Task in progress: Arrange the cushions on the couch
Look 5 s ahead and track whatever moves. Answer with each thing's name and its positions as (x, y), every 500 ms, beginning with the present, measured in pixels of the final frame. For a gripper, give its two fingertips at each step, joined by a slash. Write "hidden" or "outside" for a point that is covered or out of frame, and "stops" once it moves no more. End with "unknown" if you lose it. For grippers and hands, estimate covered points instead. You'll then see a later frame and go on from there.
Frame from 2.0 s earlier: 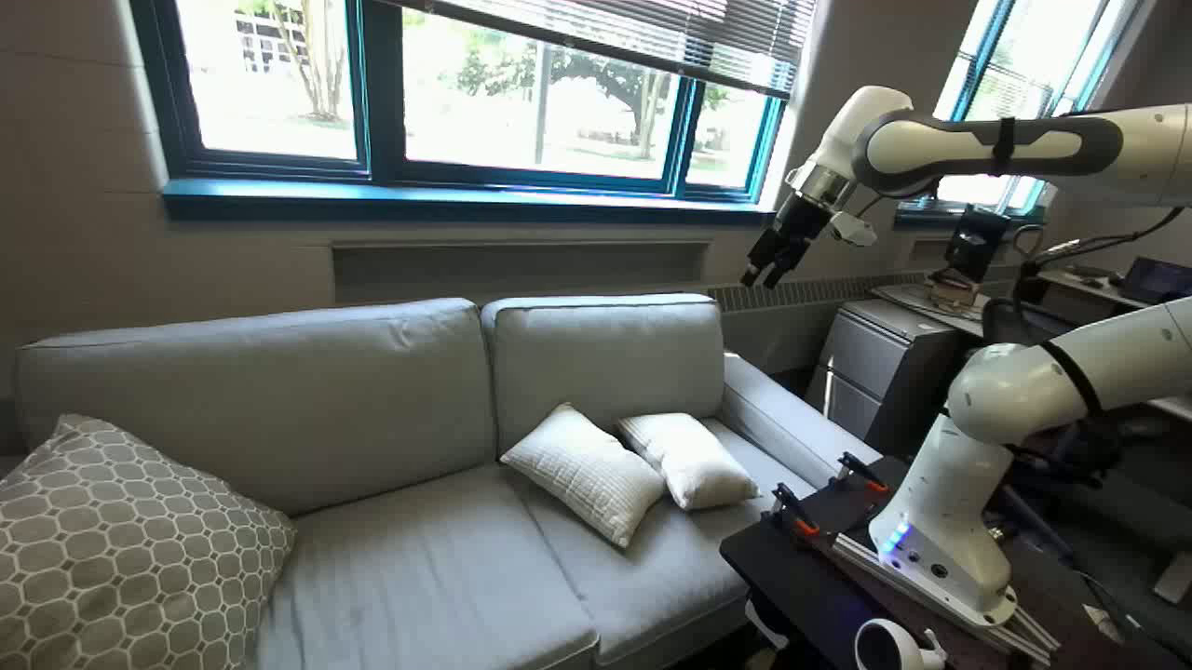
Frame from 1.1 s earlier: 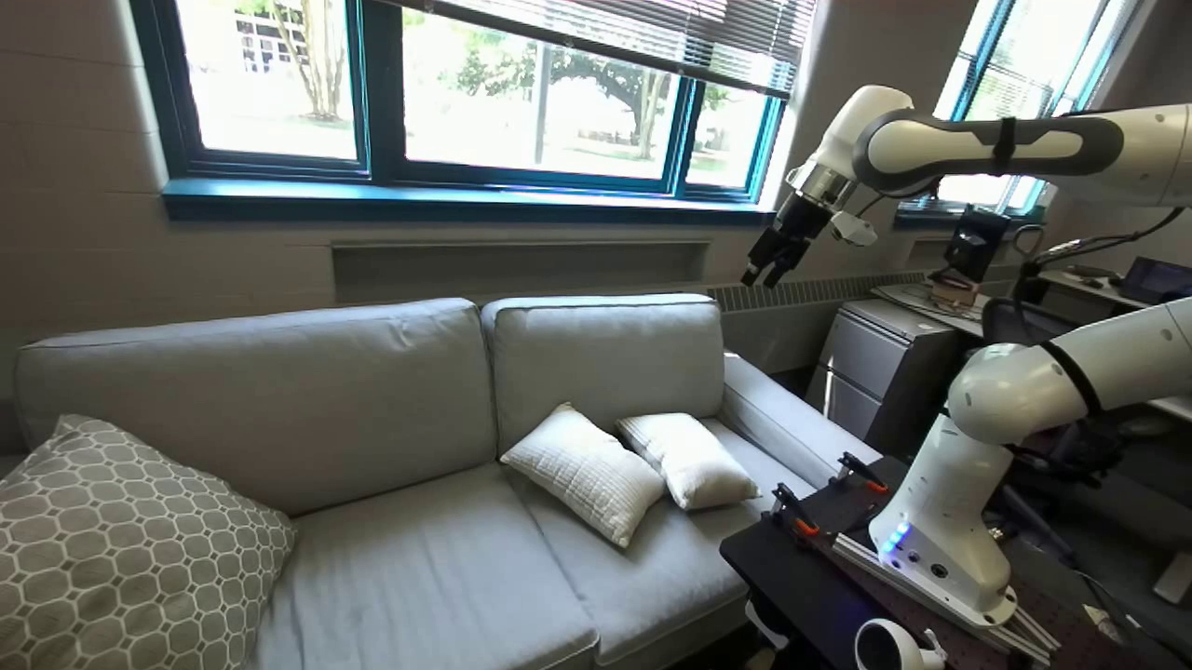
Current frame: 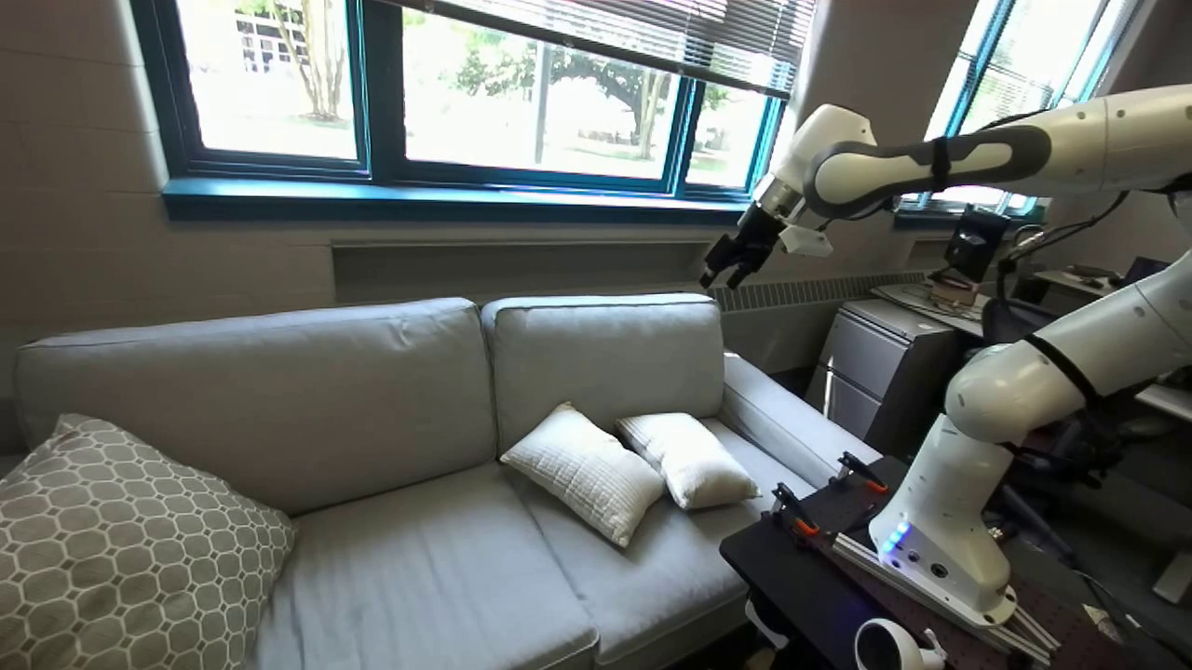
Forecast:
gripper: (731, 285)/(706, 284) (702, 297)/(673, 293) (698, 333)/(668, 328) (701, 340)/(670, 336) (694, 355)/(664, 356) (670, 387)/(642, 391) (683, 407)/(655, 412) (693, 414)/(666, 416) (693, 419)/(665, 423) (698, 447)/(670, 451) (708, 453)/(678, 455)

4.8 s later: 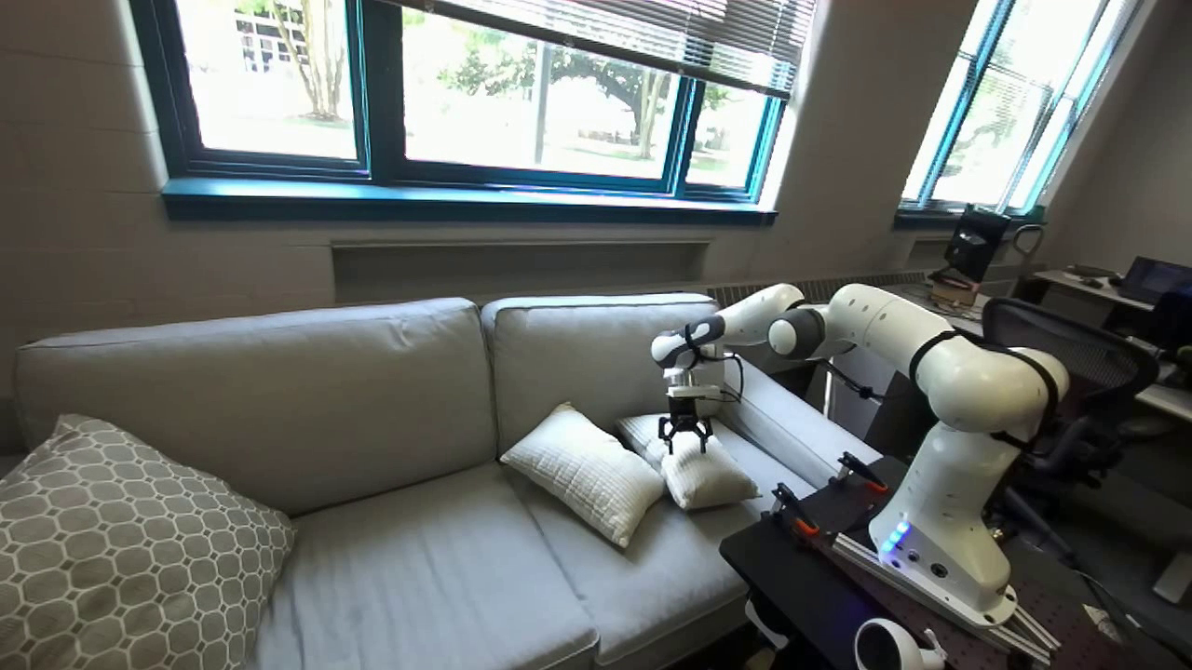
small plain white cushion: (687, 460) (687, 460) (688, 461) (691, 461) (698, 453) (716, 443) (742, 440) (755, 441) (763, 431) (769, 424) (774, 418)
gripper: (704, 452)/(674, 454) (705, 451)/(674, 451) (692, 447)/(663, 447) (696, 448)/(681, 449) (694, 439)/(693, 439) (724, 422)/(723, 422) (764, 424)/(763, 423) (781, 432)/(781, 431) (779, 423)/(778, 422) (808, 402)/(807, 401) (801, 401)/(801, 400)

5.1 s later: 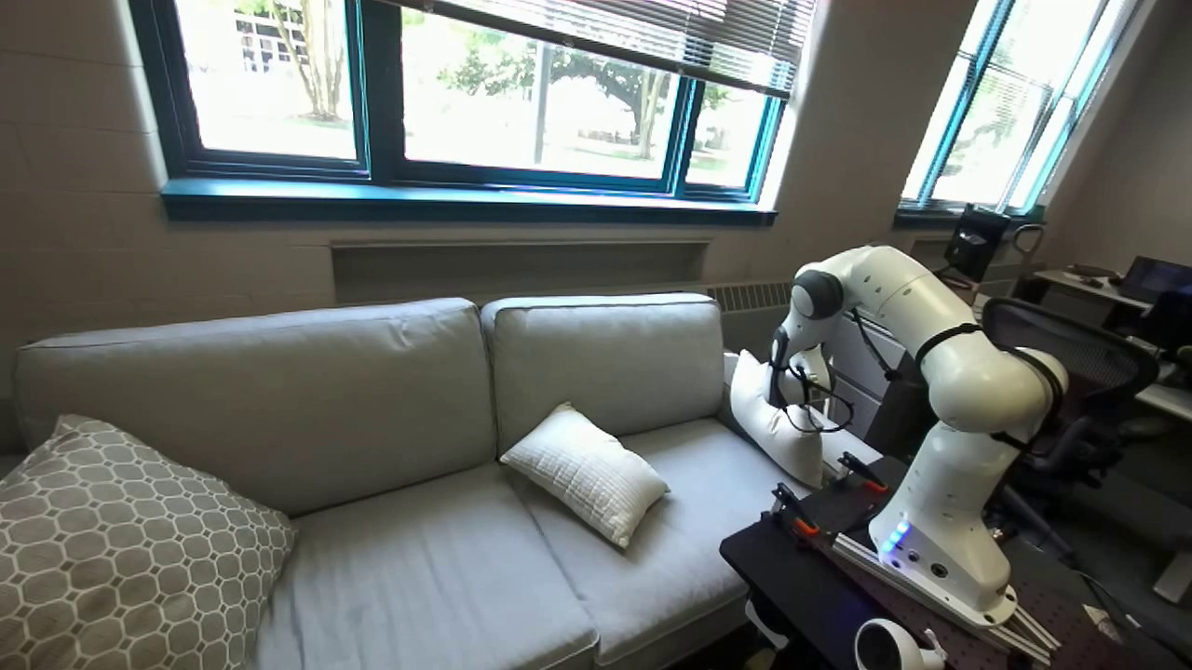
small plain white cushion: (775, 417) (759, 415) (742, 412) (749, 425) (777, 434) stops
gripper: (793, 399)/(793, 398) (767, 387)/(766, 386) (748, 381)/(747, 380) (770, 406)/(770, 405) (822, 437)/(821, 437) (824, 443)/(817, 434) (816, 435)/(802, 417) (819, 436)/(805, 417) (818, 437)/(804, 417) (810, 417)/(801, 393) (821, 391)/(822, 366)

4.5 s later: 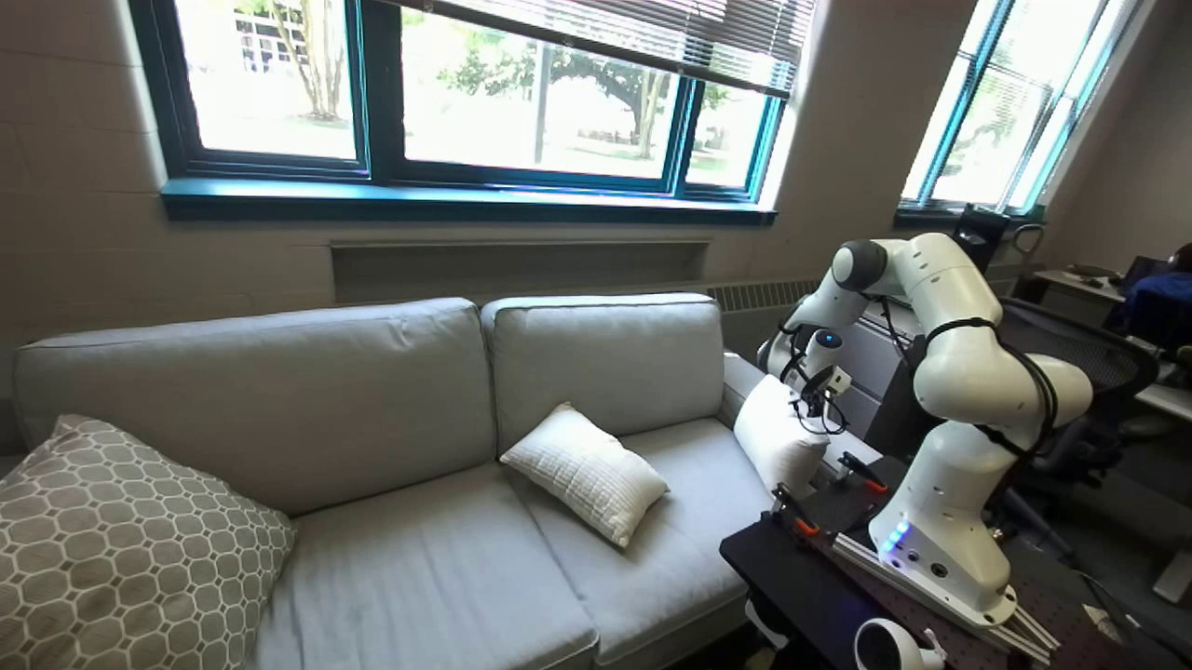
gripper: (811, 415)/(802, 391) (821, 390)/(822, 366) (818, 395)/(819, 372) (813, 409)/(819, 391) (830, 419)/(841, 410) (818, 401)/(828, 397) (811, 401)/(821, 398) (811, 380)/(823, 385) (798, 368)/(812, 380) (776, 371)/(793, 382) (783, 379)/(804, 386)

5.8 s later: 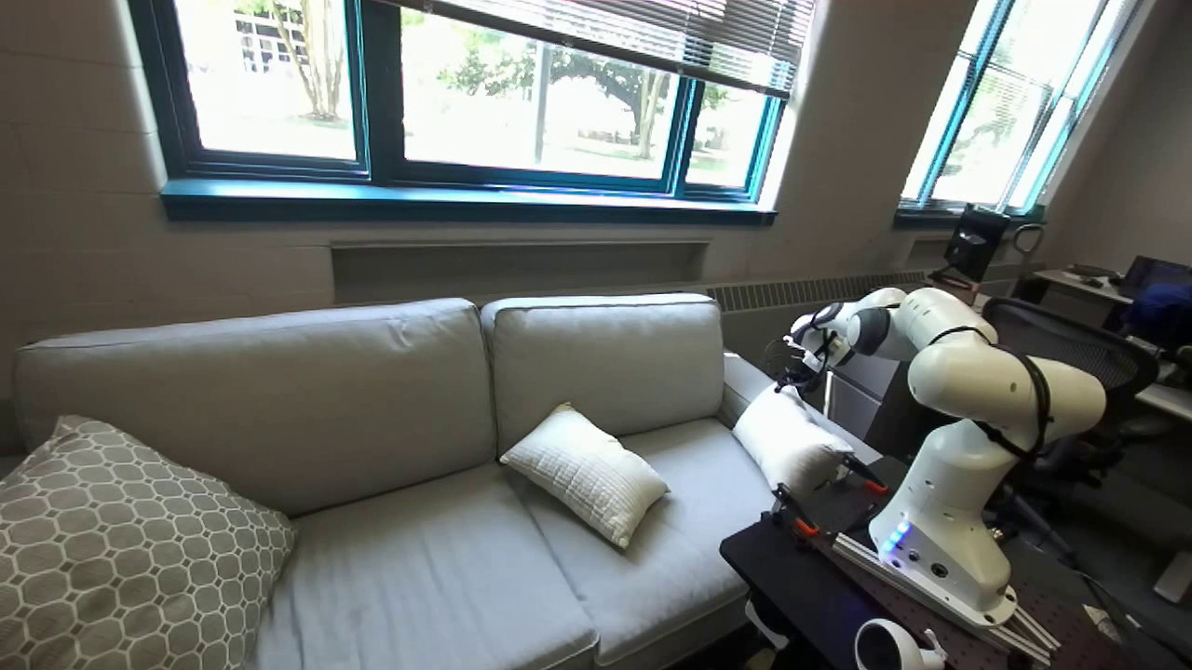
gripper: (778, 393)/(798, 397) (779, 397)/(789, 400) (755, 389)/(756, 389) (754, 387)/(754, 387) (782, 388)/(782, 388) (783, 388)/(784, 388) (775, 384)/(776, 384) (775, 386)/(775, 386) (774, 384)/(774, 384) stops

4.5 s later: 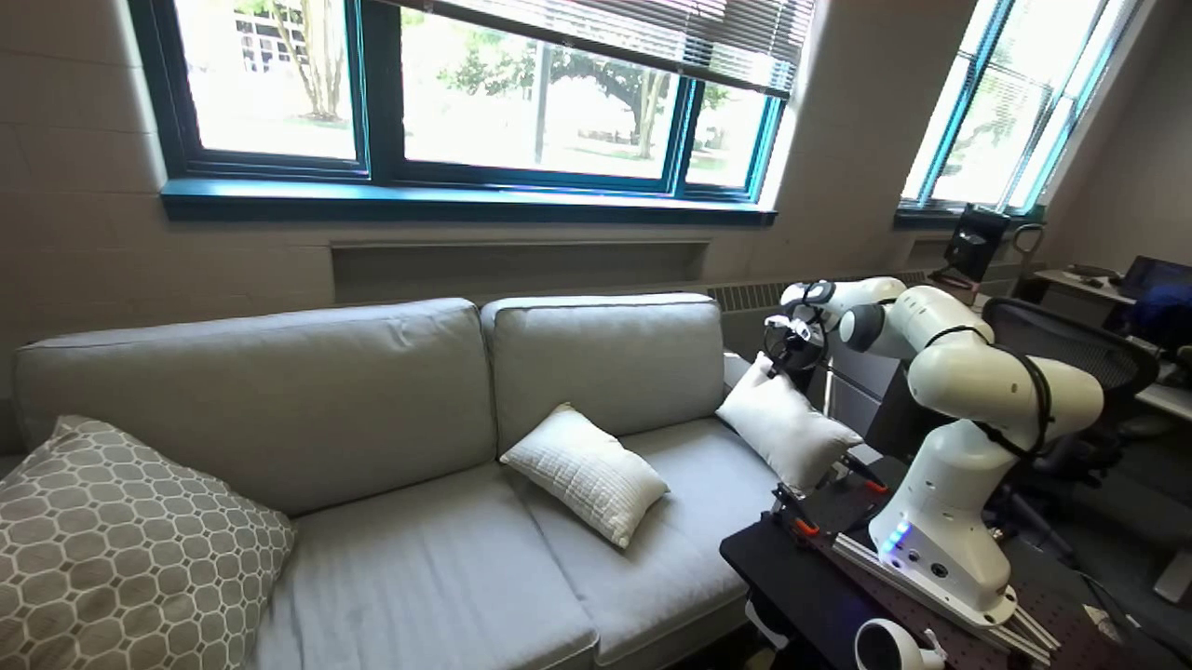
gripper: (772, 378)/(773, 378) (768, 379)/(772, 376) (769, 374)/(776, 368) (780, 368)/(787, 360) (779, 369)/(785, 361) (744, 365)/(750, 355) (726, 371)/(724, 357) (721, 379)/(712, 363) (719, 371)/(710, 354) (712, 376)/(702, 358) (713, 383)/(700, 362)

